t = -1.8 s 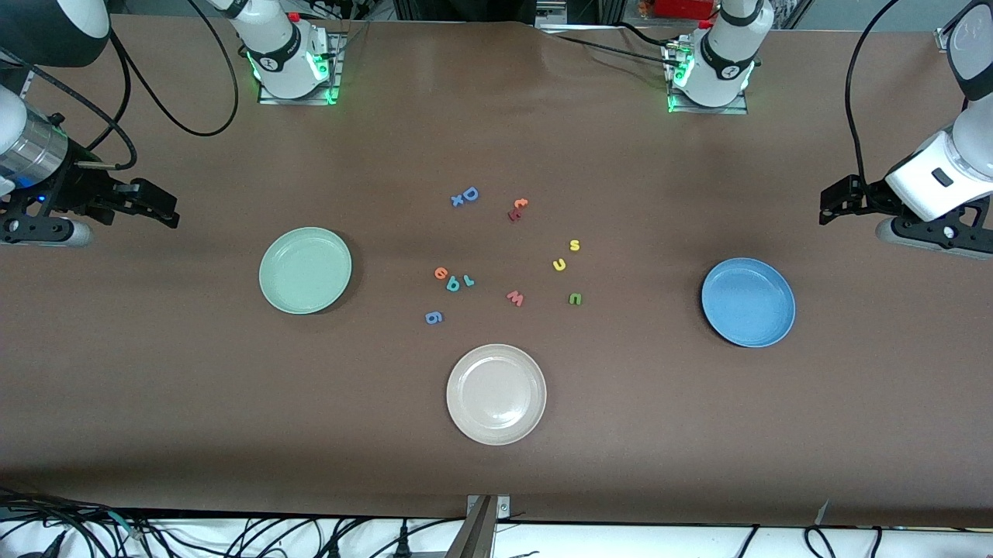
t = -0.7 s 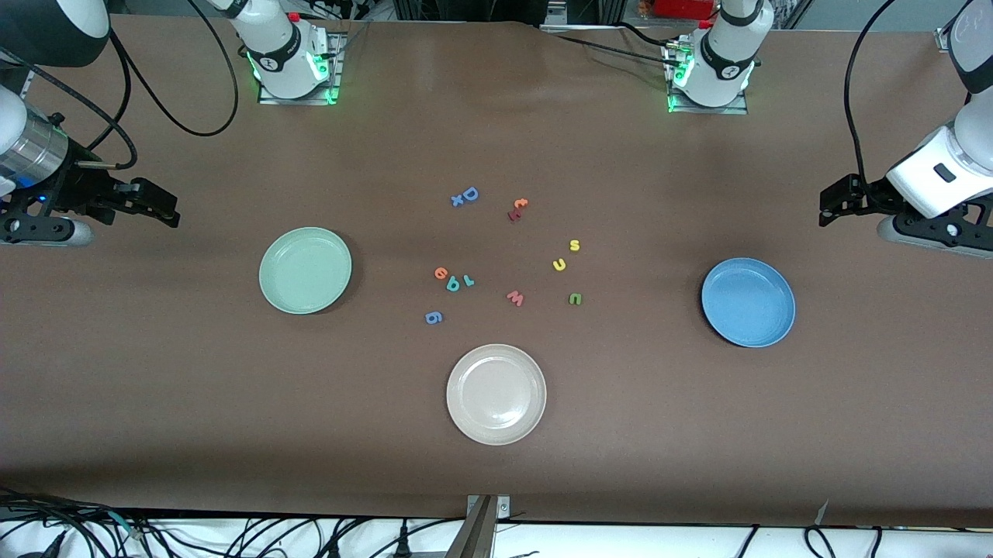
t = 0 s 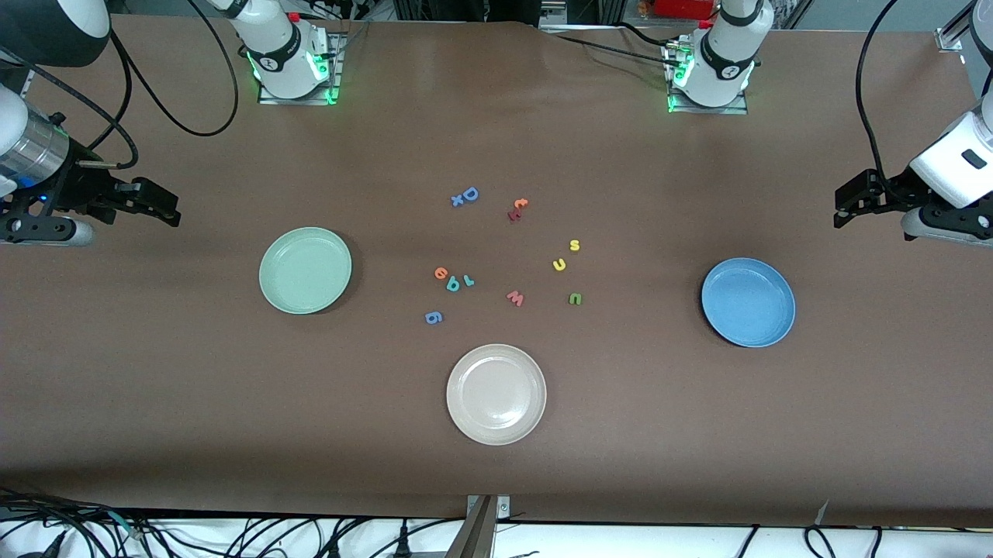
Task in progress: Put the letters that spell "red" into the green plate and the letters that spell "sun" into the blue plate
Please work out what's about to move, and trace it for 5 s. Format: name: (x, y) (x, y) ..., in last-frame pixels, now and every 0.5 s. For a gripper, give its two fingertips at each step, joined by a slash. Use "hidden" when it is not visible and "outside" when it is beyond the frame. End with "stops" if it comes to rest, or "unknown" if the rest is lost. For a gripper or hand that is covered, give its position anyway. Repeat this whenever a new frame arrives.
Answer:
robot's right gripper: (117, 219)/(176, 222) (118, 219)/(177, 222) (118, 219)/(177, 221) (118, 220)/(177, 222) (119, 219)/(178, 221) (121, 219)/(180, 219) (129, 218)/(187, 218) (129, 216)/(187, 215) (127, 217)/(185, 215) (182, 224)/(238, 219) (309, 263)/(358, 267)

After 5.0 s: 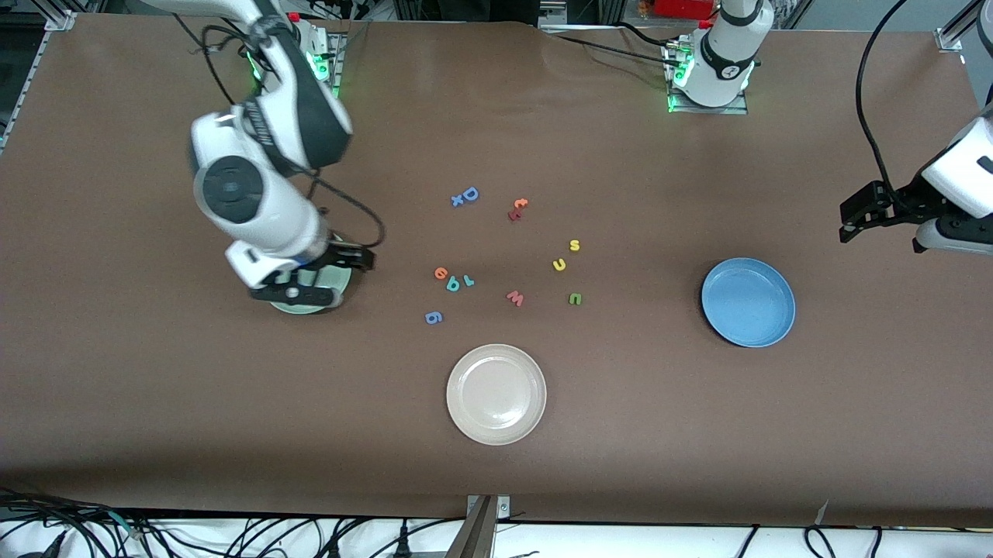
robot's left gripper: (843, 237)/(910, 246) (816, 248)/(877, 257) (783, 262)/(836, 269) (735, 269)/(786, 272) (666, 273)/(713, 278) (612, 270)/(657, 271) (625, 275)/(669, 275) (624, 275)/(669, 275) (623, 275)/(668, 274) (598, 276)/(640, 274) (571, 284)/(612, 284)
robot's right gripper: (315, 263)/(363, 268) (397, 272)/(438, 285) (425, 290)/(452, 299) (436, 288)/(457, 294) (439, 286)/(459, 291) (438, 287)/(458, 292) (443, 286)/(459, 290) (448, 288)/(459, 290) (405, 300)/(418, 301) (331, 307)/(344, 305) (295, 296)/(307, 293)

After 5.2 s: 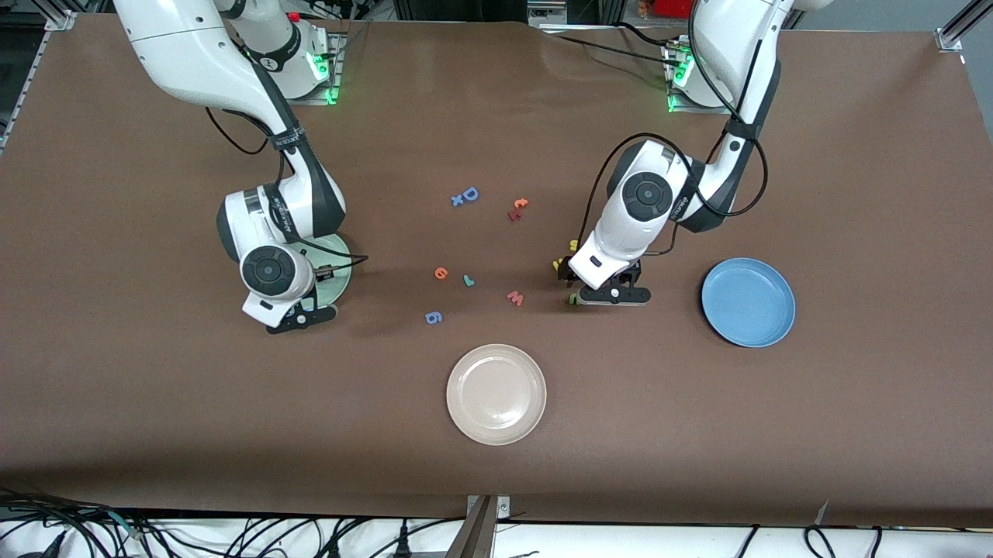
robot's left gripper: (569, 283)/(610, 284) (565, 286)/(604, 289) (563, 289)/(600, 292) (561, 291)/(598, 294) (567, 295)/(591, 297) (570, 296)/(588, 297) (574, 297)/(585, 298) (578, 301)/(589, 302) (601, 315)/(612, 317) (670, 326)/(682, 329) (751, 307)/(763, 312)
robot's right gripper: (297, 282)/(309, 279) (291, 273)/(320, 269) (305, 259)/(338, 258) (367, 250)/(393, 255) (426, 256)/(447, 265) (426, 268)/(444, 278) (431, 268)/(450, 278) (436, 272)/(447, 277) (421, 278)/(432, 283) (358, 270)/(371, 272) (314, 261)/(327, 261)

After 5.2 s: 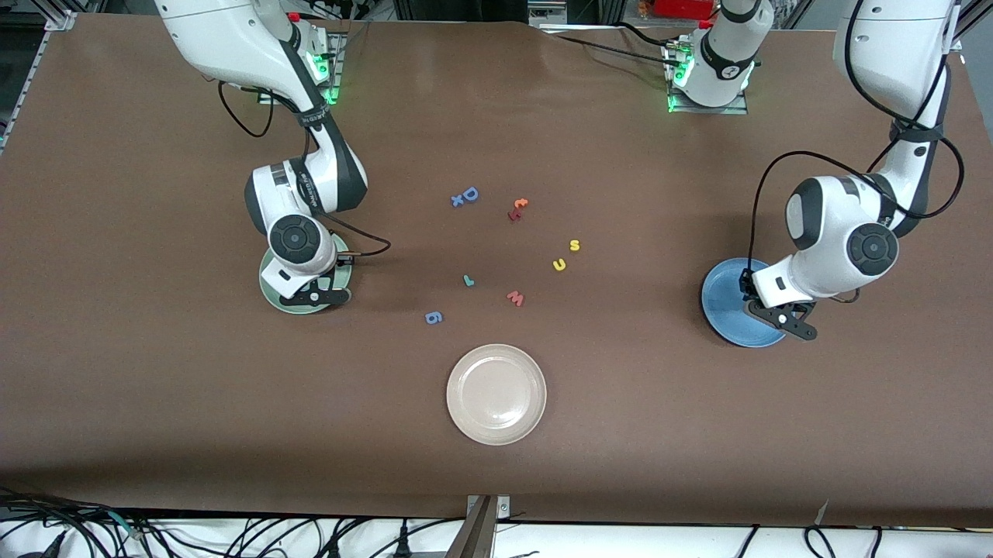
robot's left gripper: (746, 296)/(757, 301) (729, 290)/(751, 301) (666, 285)/(696, 296) (591, 272)/(619, 267) (569, 279)/(592, 265) (569, 280)/(592, 266) (569, 280)/(592, 266) (569, 280)/(592, 266) (569, 280)/(592, 266) (564, 277)/(588, 263) (555, 271)/(580, 258)
robot's right gripper: (317, 264)/(329, 264) (310, 262)/(340, 262) (354, 244)/(397, 251) (426, 256)/(458, 271) (453, 273)/(472, 294) (464, 273)/(480, 290) (460, 267)/(475, 284) (460, 268)/(475, 284) (464, 273)/(472, 281) (460, 273)/(469, 281) (406, 265)/(418, 271)

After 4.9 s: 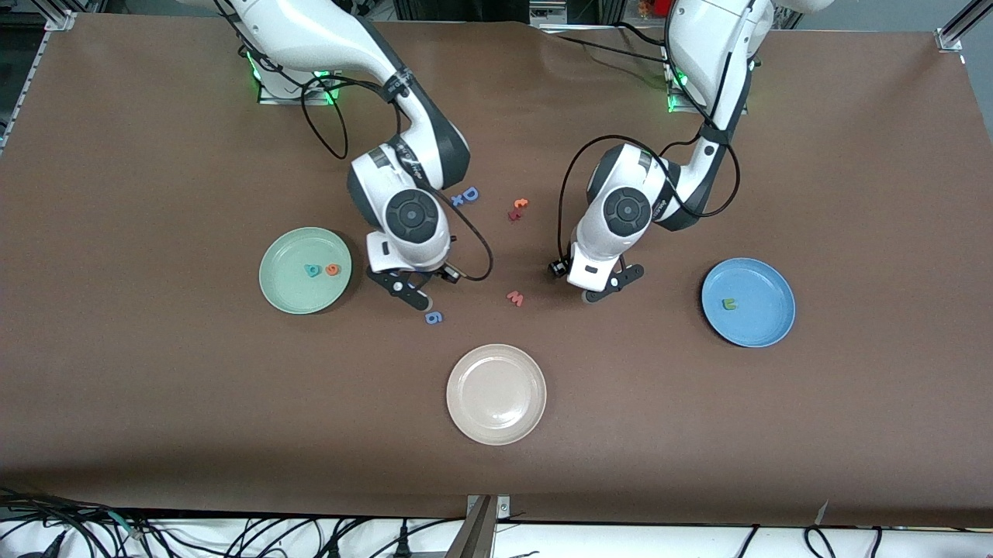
robot's left gripper: (557, 272)/(582, 259) (556, 269)/(581, 256) (553, 268)/(577, 255) (550, 266)/(573, 254) (550, 264)/(568, 255) (550, 264)/(568, 255) (551, 265)/(568, 256) (549, 269)/(566, 260) (552, 268)/(562, 263) (558, 271)/(568, 267) (670, 294)/(682, 294)
robot's right gripper: (424, 264)/(435, 271) (339, 262)/(352, 267) (269, 250)/(283, 253) (283, 258)/(295, 260) (276, 251)/(307, 258) (261, 243)/(306, 249) (257, 229)/(304, 233) (258, 227)/(308, 228) (260, 227)/(311, 226) (256, 228)/(307, 228) (253, 231)/(304, 231)

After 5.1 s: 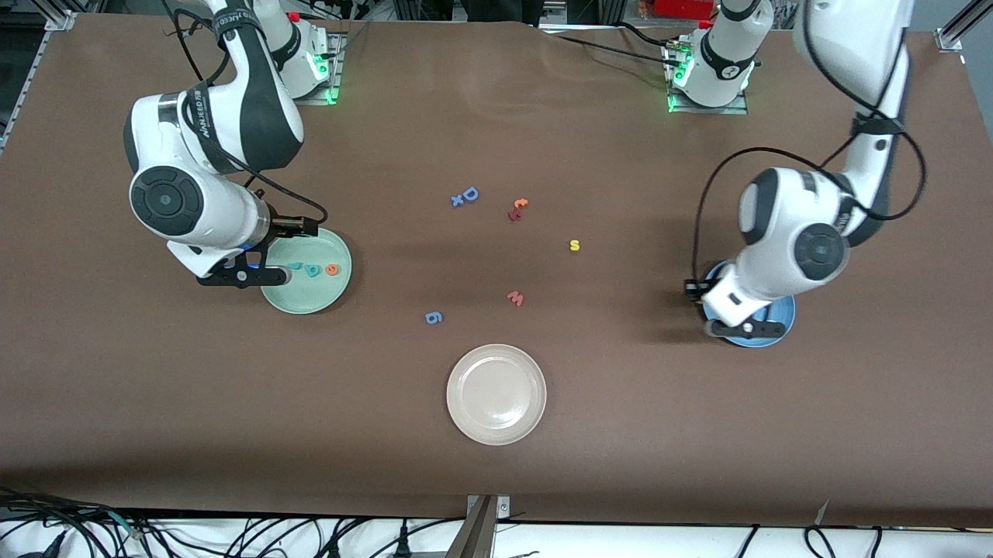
robot's left gripper: (692, 296)/(704, 296) (755, 299)/(766, 302) (768, 310)/(779, 314) (758, 308)/(777, 316) (684, 282)/(718, 290) (604, 256)/(637, 258) (572, 248)/(603, 250) (567, 243)/(596, 243) (562, 239)/(589, 238) stops
robot's right gripper: (253, 231)/(304, 231) (253, 234)/(304, 235) (186, 235)/(241, 240) (174, 241)/(228, 248) (181, 238)/(235, 244) (188, 232)/(242, 238) (201, 232)/(255, 237) (192, 241)/(248, 245) (182, 245)/(241, 249) (205, 244)/(262, 246) (212, 240)/(269, 241)

